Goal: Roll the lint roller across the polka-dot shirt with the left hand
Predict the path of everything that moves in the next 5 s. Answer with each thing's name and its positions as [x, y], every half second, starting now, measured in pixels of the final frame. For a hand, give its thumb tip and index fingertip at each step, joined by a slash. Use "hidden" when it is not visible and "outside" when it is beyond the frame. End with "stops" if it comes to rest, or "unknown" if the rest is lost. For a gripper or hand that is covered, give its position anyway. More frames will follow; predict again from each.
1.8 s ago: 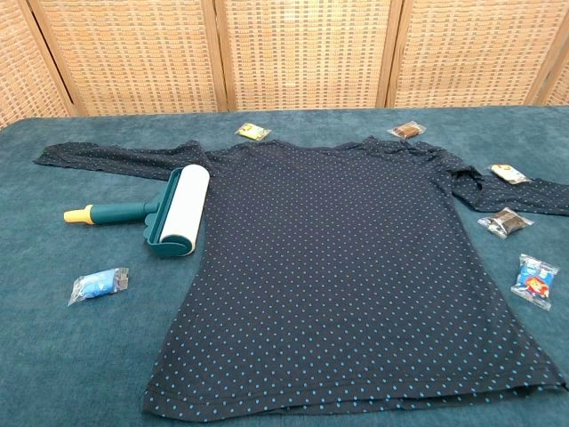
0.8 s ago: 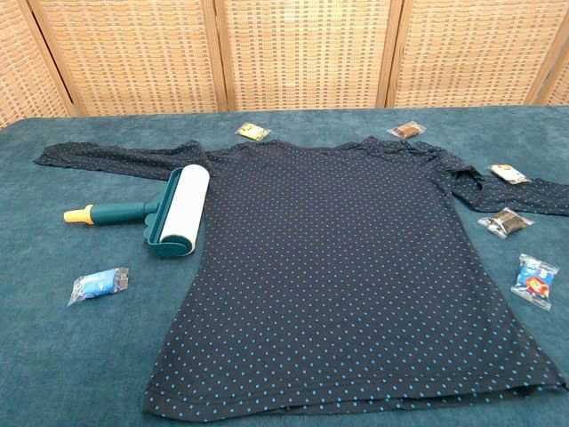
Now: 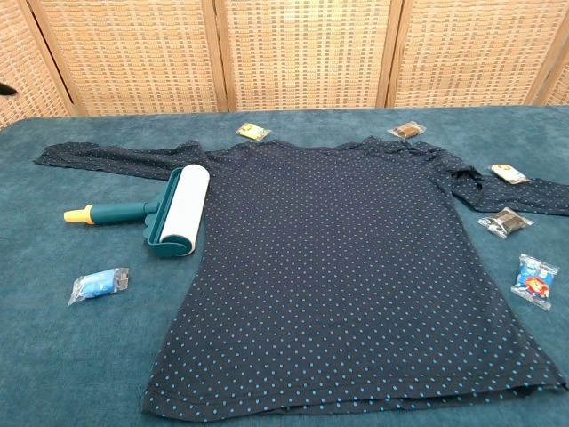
teal lint roller with yellow tip: [156, 212] [156, 212] [156, 212] [156, 212] [156, 212] [156, 212] [159, 215] [159, 196] [162, 181] [187, 190] [202, 202]
left robot hand: [0, 142]/[16, 92] [55, 171]/[60, 161] [81, 195]/[88, 181] [100, 207]/[108, 190] [114, 215]/[121, 196] [124, 228]/[131, 206] [126, 231]/[131, 209] [122, 206]/[130, 183] [123, 184]/[133, 163] [148, 186]/[160, 165] [164, 194]/[177, 175]

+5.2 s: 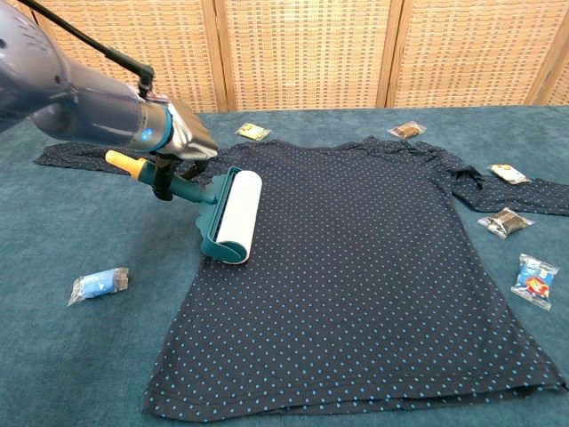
teal lint roller with yellow tip: [208, 207] [256, 214] [300, 218] [248, 214] [197, 211] [223, 214] [285, 225] [268, 224] [222, 204] [162, 188] [132, 204]
left robot hand: [171, 197]/[184, 179] [216, 213]/[230, 194] [260, 218]/[276, 197] [207, 212]/[223, 192] [158, 205]/[175, 186] [182, 210]/[199, 190] [242, 230]/[258, 206] [225, 225]/[242, 202] [181, 210]/[196, 186] [122, 200]/[133, 174] [84, 194]/[114, 148]

